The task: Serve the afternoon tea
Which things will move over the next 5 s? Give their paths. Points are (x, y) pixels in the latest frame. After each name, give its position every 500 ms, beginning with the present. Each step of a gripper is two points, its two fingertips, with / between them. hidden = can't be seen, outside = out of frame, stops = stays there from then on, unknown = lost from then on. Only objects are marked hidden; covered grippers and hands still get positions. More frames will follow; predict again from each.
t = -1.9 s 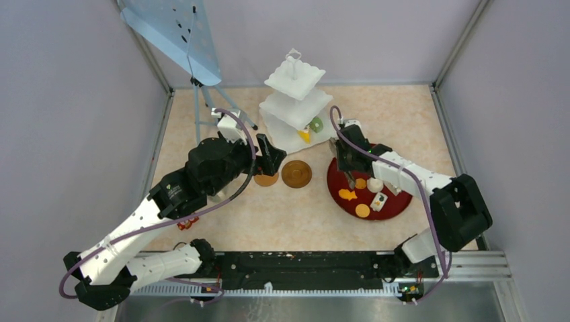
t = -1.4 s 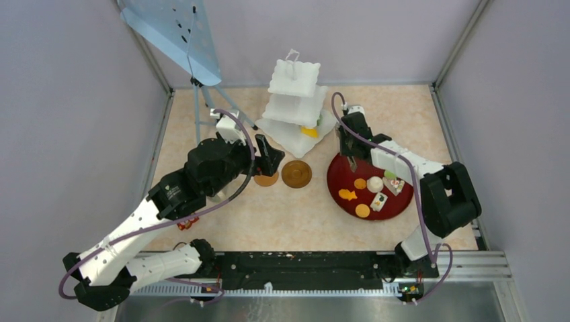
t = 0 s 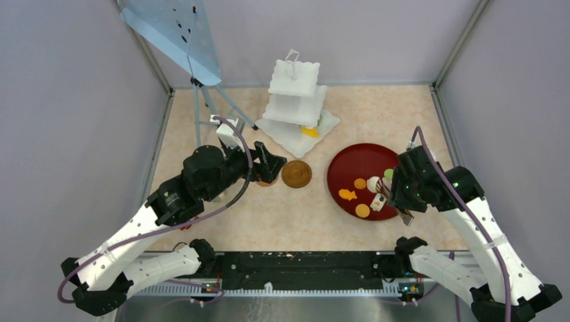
metal tongs: (395, 203) (391, 210) (392, 209) (381, 179) (355, 128) (338, 105) (335, 103) (334, 104) (333, 105) (331, 105) (328, 106)
white rectangular cake: (379, 202) (378, 203) (380, 197) (366, 162) (340, 109) (322, 88) (320, 89) (319, 91) (319, 92) stops
robot's left gripper: (261, 152)/(286, 158) (263, 152)/(288, 158) (264, 152)/(289, 158) (263, 151)/(288, 157) (258, 145)/(285, 149) (255, 143)/(282, 147) (254, 143)/(281, 147) stops
robot's right gripper: (390, 202)/(403, 205) (386, 212)/(399, 215) (389, 213)/(394, 214) (383, 183)/(389, 184) (348, 125)/(354, 125) (335, 109)/(340, 109) (329, 106)/(336, 106) (325, 108)/(335, 107) (325, 107)/(337, 106) (323, 106)/(333, 105) (324, 104)/(330, 104)

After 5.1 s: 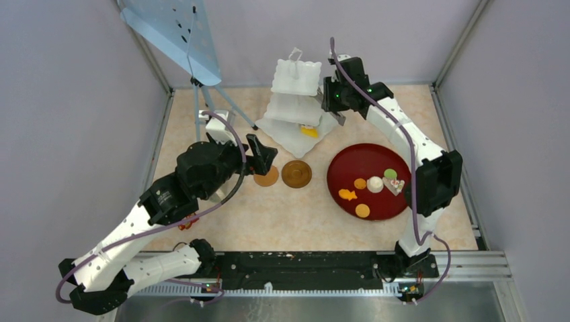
metal tongs: (328, 106) (326, 108) (342, 121) (368, 148) (397, 193) (395, 193) (382, 193) (368, 183) (370, 176) (365, 176) (360, 171)
pink triangular cake slice: (394, 186) (394, 186) (394, 186) (394, 186) (393, 185) (392, 184) (381, 178) (360, 167) (358, 165) (355, 161) (352, 159)
white round pastry: (375, 184) (375, 184) (375, 184) (375, 184) (375, 184) (375, 184) (372, 182) (361, 179) stops
robot's left gripper: (250, 145)/(276, 149) (249, 145)/(276, 149) (250, 145)/(277, 149) (253, 147)/(279, 152) (267, 149)/(292, 156) (264, 147)/(289, 154) stops
robot's right gripper: (323, 106)/(329, 106) (321, 109)/(331, 107) (327, 110)/(339, 108) (370, 151)/(383, 151) (398, 181)/(415, 189) (394, 189)/(409, 199) (380, 190)/(392, 197) (363, 183)/(374, 187) (368, 177)/(382, 181) (361, 177)/(373, 181) (364, 170)/(375, 174)

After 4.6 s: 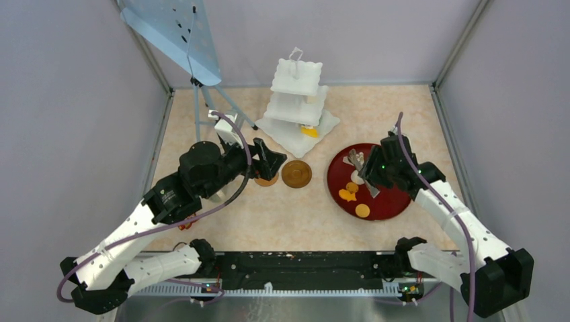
metal tongs: (363, 173) (359, 171) (354, 169) (355, 168) (365, 177) (375, 181) (373, 176) (367, 164) (342, 140) (305, 126) (297, 121)
pink triangular cake slice: (354, 159) (352, 159) (350, 158) (352, 156) (364, 164) (370, 161) hidden (360, 143) (326, 118) (289, 108) (285, 103)
robot's left gripper: (261, 148)/(286, 155) (260, 147)/(285, 154) (261, 148)/(286, 154) (261, 148)/(286, 154) (259, 147)/(284, 154) (263, 150)/(287, 157) (263, 150)/(288, 157) (262, 149)/(287, 156) (258, 146)/(283, 152) (249, 145)/(276, 149) (247, 145)/(274, 149)
robot's right gripper: (361, 173)/(372, 178) (364, 169)/(375, 173) (351, 171)/(360, 174) (348, 166)/(353, 168) (359, 179)/(364, 181) (373, 183)/(386, 187) (369, 177)/(378, 178) (372, 174)/(379, 174) (338, 142)/(344, 141) (304, 128)/(309, 126) (296, 125)/(301, 123)

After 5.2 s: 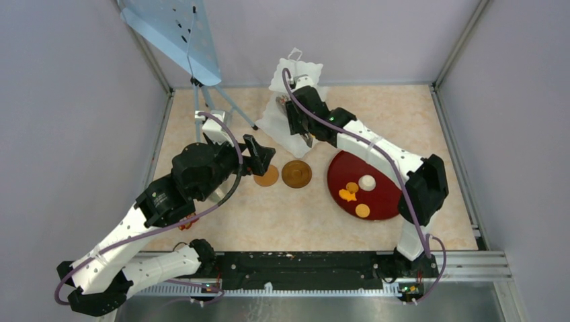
metal tongs: (296, 121) (300, 127) (355, 169) (371, 195) (370, 196) (369, 196) (354, 179) (329, 147) (313, 130) (309, 130) (320, 130)
white round pastry: (367, 183) (367, 183) hidden (367, 183) hidden hidden hidden (307, 109) (303, 109) stops
robot's left gripper: (247, 144)/(274, 149) (248, 145)/(275, 149) (252, 144)/(278, 150) (258, 146)/(284, 152) (258, 146)/(284, 152) (259, 146)/(284, 152) (259, 146)/(284, 152) (257, 146)/(283, 152) stops
robot's right gripper: (292, 124)/(303, 122) (295, 131)/(307, 127) (350, 170)/(362, 169) (370, 194)/(385, 196) (365, 199)/(379, 201) (366, 199)/(375, 200) (363, 184)/(371, 184) (326, 141)/(333, 140) (311, 131)/(318, 129) (308, 133)/(319, 130) (311, 131)/(324, 127)

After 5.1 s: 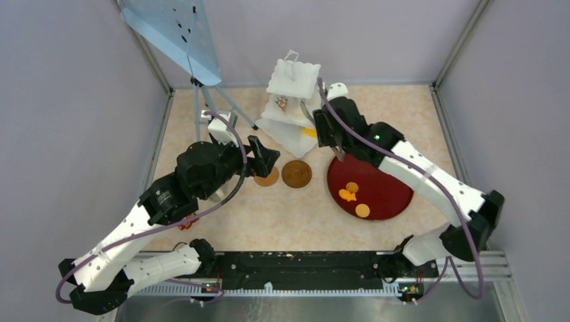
metal tongs: (323, 130) (367, 170) (370, 179) (375, 176) (388, 181) (383, 181) (382, 183) (381, 183) (378, 183) (377, 181) (373, 165)
green macaron: hidden hidden hidden hidden hidden hidden hidden hidden (377, 164) (374, 162) (364, 140)
robot's right gripper: (321, 132)/(334, 129) (363, 170)/(376, 170) (367, 176)/(379, 177) (372, 173)/(385, 176) (382, 179)/(394, 184) (379, 181)/(391, 184) (379, 183)/(388, 185) (379, 182)/(387, 184) (377, 182)/(384, 184) (375, 182)/(382, 183) (371, 168)/(378, 169)

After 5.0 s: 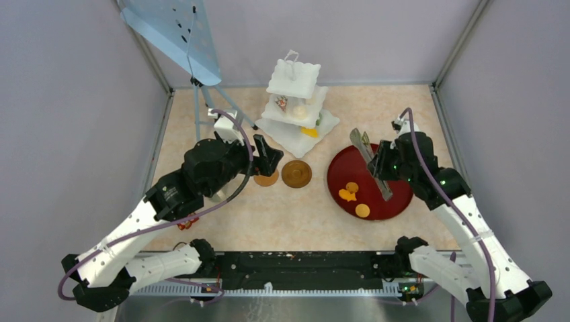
metal tongs: (372, 164) (347, 125) (326, 96) (324, 94) (322, 92) (342, 111) (373, 163) (366, 207) (365, 210) (359, 205) (360, 206)
green macaron: (363, 139) (336, 100) (314, 71) (311, 73) (308, 74) stops
robot's left gripper: (256, 147)/(283, 152) (250, 145)/(277, 149) (243, 145)/(271, 148) (242, 146)/(269, 149) (241, 146)/(269, 149) (245, 146)/(272, 149) (261, 147)/(287, 152) stops
robot's right gripper: (369, 165)/(376, 165) (342, 112)/(348, 111) (325, 99)/(332, 98) (323, 96)/(330, 95) (319, 95)/(330, 93) (333, 95)/(345, 93) (370, 185)/(381, 184) (362, 209)/(371, 208) (362, 211)/(373, 209) (354, 205)/(366, 203) (355, 206)/(367, 205)

